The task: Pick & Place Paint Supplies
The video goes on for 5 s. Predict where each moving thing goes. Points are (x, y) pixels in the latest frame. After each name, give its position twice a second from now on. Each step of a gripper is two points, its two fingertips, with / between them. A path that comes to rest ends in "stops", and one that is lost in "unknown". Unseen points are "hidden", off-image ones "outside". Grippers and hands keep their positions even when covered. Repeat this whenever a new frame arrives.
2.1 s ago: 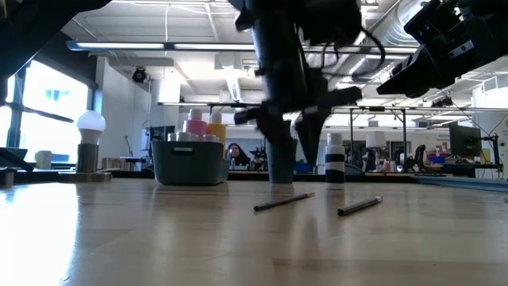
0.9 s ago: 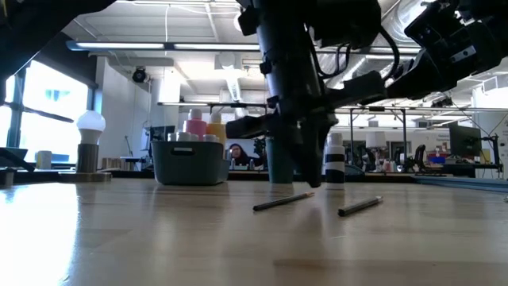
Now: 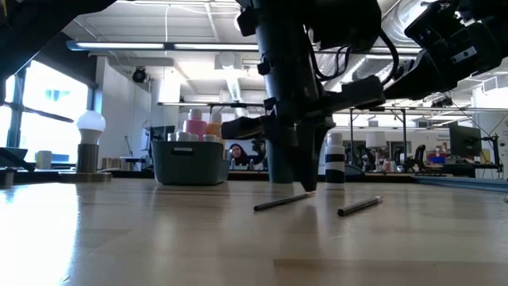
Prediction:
black paintbrush with orange bristles: (284, 201) (273, 200) (261, 200) (247, 199) (234, 198) (228, 197) stops
robot's left gripper: (309, 190)/(309, 190) (303, 195)/(303, 195) (284, 206)/(284, 206) (272, 207)/(272, 207) (262, 176)/(262, 176) (246, 154)/(246, 154) (250, 153)/(250, 153) (274, 127)/(274, 127) (265, 134)/(265, 134) (257, 155)/(257, 155) (245, 160)/(245, 160)
robot's right gripper: (380, 96)/(380, 96) (381, 97)/(381, 97) (382, 99)/(382, 99) (382, 100)/(382, 100) (382, 100)/(382, 100) (383, 100)/(383, 100) (385, 104)/(385, 104) (384, 103)/(384, 103) (386, 106)/(386, 106) (388, 108)/(388, 108) (388, 109)/(388, 109)

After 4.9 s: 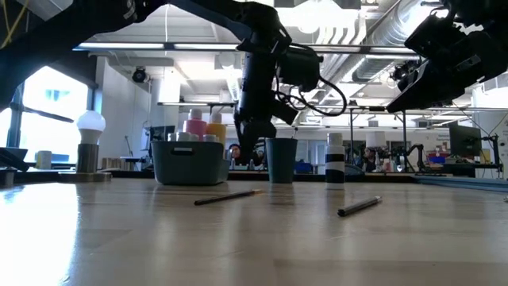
robot's left gripper: (244, 157)/(244, 157) (316, 111)/(316, 111) (346, 64)/(346, 64) (301, 76)/(301, 76) (257, 97)/(257, 97) (264, 95)/(264, 95) (250, 116)/(250, 116) (251, 137)/(251, 137) (260, 134)/(262, 134) (261, 146)/(272, 143) (256, 169)/(268, 167)
robot's right gripper: (388, 109)/(388, 109) (386, 113)/(386, 113) (385, 113)/(385, 113) (380, 106)/(380, 106) stops

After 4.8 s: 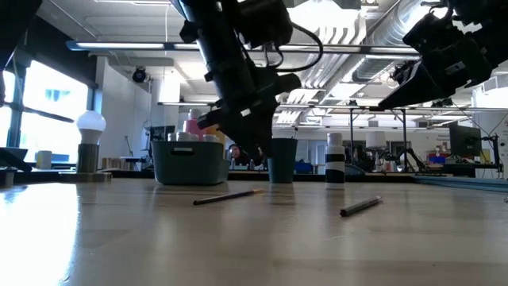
black paintbrush with orange bristles: (228, 197) (228, 197) (228, 197) (228, 197) (228, 197) (228, 197) (228, 197) (229, 196) (217, 194) (229, 166) (241, 145)
robot's left gripper: (260, 157)/(271, 154) (254, 182)/(266, 180) (251, 187)/(264, 186) (255, 186)/(269, 184) (259, 193)/(272, 192) (254, 196)/(267, 195) (250, 198)/(261, 197) (251, 197)/(251, 197) (253, 190)/(253, 190) (271, 153)/(271, 153) (272, 121)/(272, 121)

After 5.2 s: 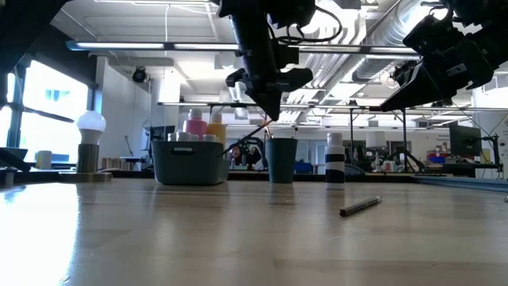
black paintbrush with orange bristles: (245, 138) (263, 109) (278, 95) (286, 112) (283, 130) (283, 146) (283, 151) stops
robot's left gripper: (275, 118)/(275, 118) (284, 89)/(284, 89) (290, 69)/(290, 69) (292, 81)/(292, 81) (290, 102)/(290, 102) (288, 125)/(288, 125) (288, 122)/(288, 122) (288, 121)/(292, 122) (287, 96)/(297, 98) (292, 77)/(302, 79) (302, 87)/(313, 88)

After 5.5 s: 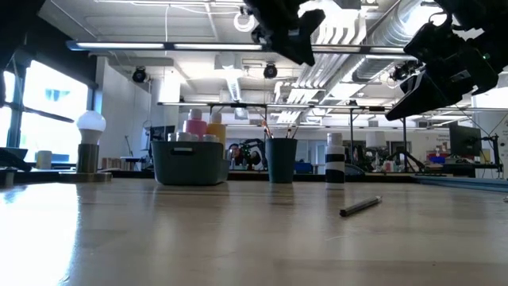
robot's left gripper: (301, 62)/(311, 63) (291, 83)/(303, 87) (307, 89)/(318, 88) (279, 88)/(284, 88) (222, 77)/(219, 73) (204, 64)/(199, 58) (202, 70)/(197, 65) (200, 74)/(195, 70) (201, 73)/(195, 70) (200, 73)/(194, 70) (198, 83)/(197, 84)
robot's right gripper: (387, 117)/(387, 117) (386, 116)/(386, 116) (385, 115)/(385, 115) (384, 114)/(384, 114) (382, 111)/(382, 111) (379, 106)/(379, 106) (378, 104)/(378, 104) (373, 99)/(373, 99) (370, 78)/(370, 78) (453, 112)/(453, 112) outside

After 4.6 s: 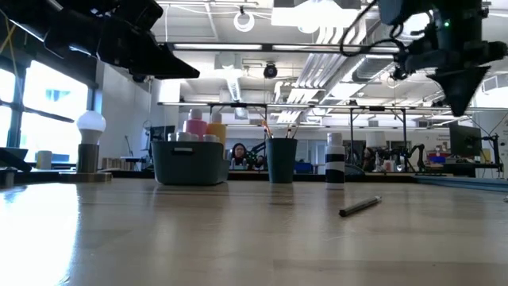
black paintbrush with silver ferrule: (506, 199) (506, 199) (506, 199) (506, 199) (506, 199) (506, 199) (501, 200) (480, 202) (463, 202) (465, 202) (470, 202)
robot's left gripper: (201, 74)/(195, 71) (198, 84)/(197, 84) (195, 89)/(195, 91) (194, 92)/(193, 93) (191, 98)/(189, 100) stops
robot's right gripper: (464, 115)/(464, 115) outside (500, 161)/(500, 161) outside outside outside outside (447, 201)/(447, 201) (407, 175)/(407, 175) (400, 173)/(405, 174) (409, 186)/(418, 186)

